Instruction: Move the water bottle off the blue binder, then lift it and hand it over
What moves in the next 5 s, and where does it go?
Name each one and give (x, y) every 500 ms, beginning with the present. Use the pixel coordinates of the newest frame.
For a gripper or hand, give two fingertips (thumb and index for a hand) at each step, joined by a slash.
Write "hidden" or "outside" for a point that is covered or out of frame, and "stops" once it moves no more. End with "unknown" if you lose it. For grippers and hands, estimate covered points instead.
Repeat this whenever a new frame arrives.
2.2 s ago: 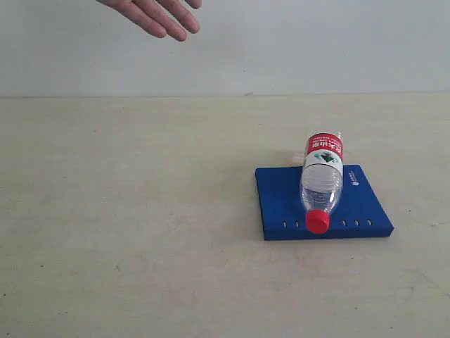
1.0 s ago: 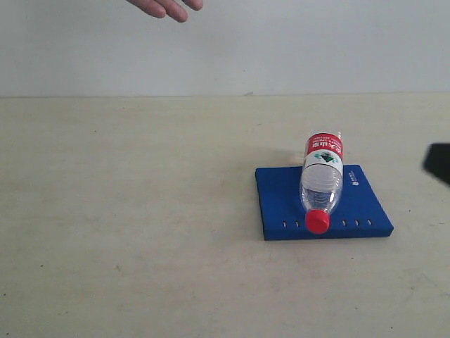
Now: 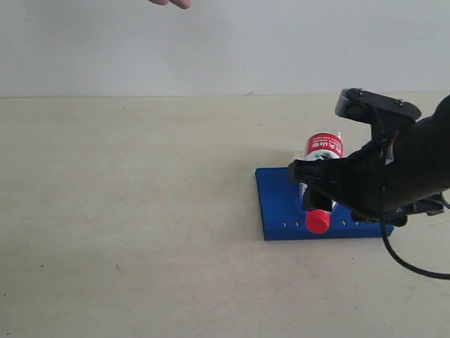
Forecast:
clear water bottle with red cap: (322, 180) (322, 180) (322, 180) (323, 174) (324, 167) (364, 147) (406, 147) (416, 134) (414, 117) stops
right gripper: (290, 171)/(307, 201) (292, 164)/(307, 191) (280, 185)/(296, 212) (285, 176)/(304, 204) (291, 167)/(312, 195) (365, 111)/(382, 136) (413, 100)/(434, 119) (432, 58)/(448, 69) (441, 4)/(449, 6) (338, 184)/(342, 151) (300, 325)/(329, 280)
human hand: (169, 0)/(187, 4) (169, 0)/(186, 7) (169, 0)/(186, 8) (169, 0)/(187, 6) (169, 0)/(188, 4) (170, 0)/(188, 3) (169, 0)/(187, 2) (169, 0)/(187, 2) (169, 0)/(187, 3) (174, 0)/(196, 1) (170, 0)/(192, 3)

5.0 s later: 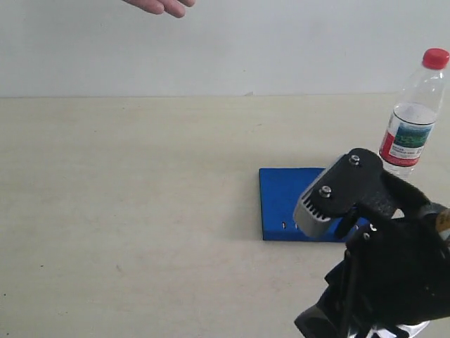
blue binder: (323, 205) (323, 205) (323, 205) (323, 205) (323, 205) (323, 205) (323, 205) (323, 205) (310, 203) (292, 201) (275, 199)
left gripper: outside outside outside (66, 193)/(67, 200) (150, 184)/(151, 191) (219, 154)/(219, 159) (239, 164)/(223, 180) (242, 175)/(220, 195) (242, 174)/(221, 195) (242, 171)/(223, 193) (243, 168)/(225, 192)
right gripper: (300, 325)/(329, 280) (310, 306)/(315, 275) (309, 303)/(315, 272) (333, 269)/(355, 274) (364, 229)/(383, 246) (362, 214)/(368, 241) (361, 193)/(366, 215) (351, 186)/(355, 210) (336, 179)/(347, 199) (322, 171)/(341, 185) (307, 163)/(334, 172)

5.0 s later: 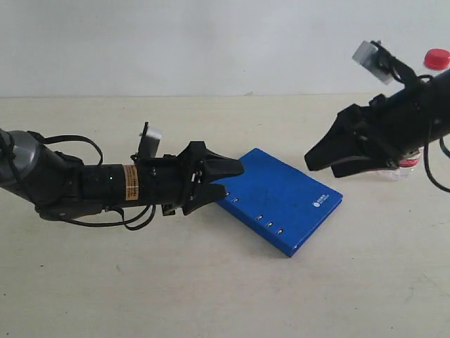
blue binder: (275, 199) (275, 199) (275, 199) (275, 199) (273, 204) (270, 211) (262, 204) (264, 201) (269, 203) (269, 203) (273, 202)
left gripper: (243, 168)/(225, 192) (241, 173)/(223, 196) (240, 179)/(221, 200) (238, 184)/(219, 205) (237, 187)/(219, 207) (236, 191)/(217, 209) (230, 188)/(212, 206) (227, 182)/(209, 202) (227, 176)/(208, 198) (228, 177)/(209, 199) (246, 181)/(226, 204)
right gripper: (307, 163)/(334, 172) (291, 153)/(310, 166) (274, 144)/(285, 160) (258, 134)/(261, 154) (280, 158)/(287, 172) (289, 194)/(303, 195) (285, 189)/(295, 188) (288, 155)/(296, 158) (308, 140)/(315, 148) (318, 169)/(339, 177) (301, 174)/(322, 186)

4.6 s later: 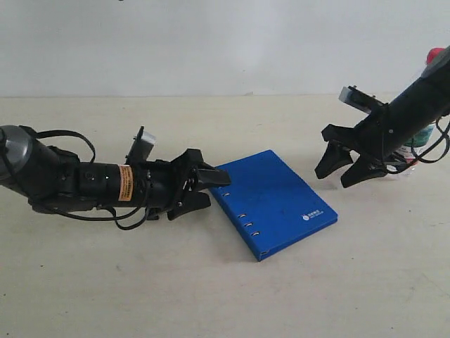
blue binder: (269, 203) (274, 201) (269, 194) (265, 183) (264, 171) (263, 160) (262, 152) (279, 169) (290, 186) (293, 192) (285, 187)
left gripper: (229, 178)/(210, 201) (250, 182)/(231, 204) (241, 178)/(222, 201) (212, 162)/(193, 187) (219, 147)/(206, 169) (226, 137)/(216, 155) (229, 140)/(219, 158) (235, 146)/(226, 165) (257, 147)/(247, 164) (267, 159)/(256, 172) (257, 155)/(248, 167)
right gripper: (319, 175)/(344, 183) (297, 174)/(317, 187) (278, 181)/(294, 185) (264, 182)/(276, 179) (267, 173)/(279, 170) (269, 164)/(280, 161) (269, 155)/(280, 152) (286, 171)/(297, 167) (297, 200)/(308, 194) (301, 208)/(312, 201) (295, 207)/(316, 203)

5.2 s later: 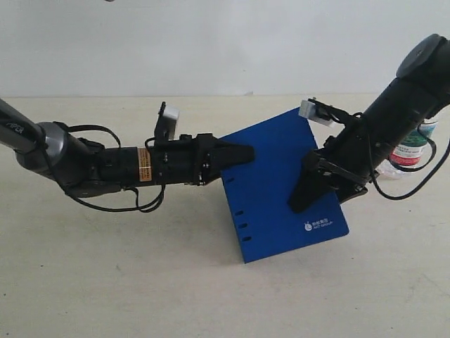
blue binder: (281, 185) (262, 185) (259, 181) (253, 175) (259, 167) (251, 179) (249, 180) (254, 174) (245, 167) (202, 124) (157, 99)
left gripper: (253, 154)/(244, 165) (228, 159)/(220, 165) (226, 157)/(219, 163) (228, 142)/(222, 148) (253, 130)/(245, 137) (253, 156)/(243, 160) (250, 162)/(241, 166) (247, 163)/(238, 167) (241, 160)/(232, 160) (214, 131)/(199, 121) (192, 111)/(169, 93)
right gripper: (292, 207)/(318, 204) (306, 208)/(332, 203) (286, 192)/(298, 190) (288, 188)/(296, 189) (288, 187)/(294, 191) (284, 191)/(289, 194) (286, 188)/(291, 193) (295, 169)/(301, 175) (293, 127)/(299, 135) (343, 76)/(352, 87) outside

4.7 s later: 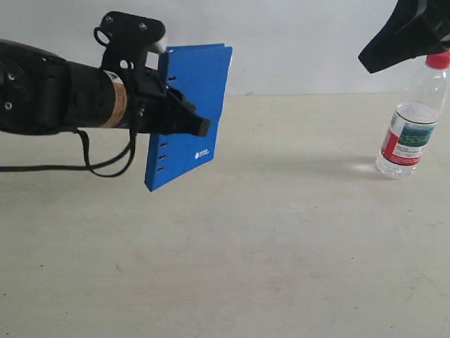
blue binder: (187, 113) (137, 90) (87, 66) (79, 54) (109, 21) (128, 0) (126, 0) (124, 0) (121, 0) (125, 0) (122, 0)
left gripper: (208, 127)/(193, 113) (182, 100)/(154, 79) (156, 72)/(115, 46) (143, 51)/(101, 21) (128, 33)/(83, 8) (139, 146)/(110, 93) (61, 172)/(36, 139) outside outside outside outside

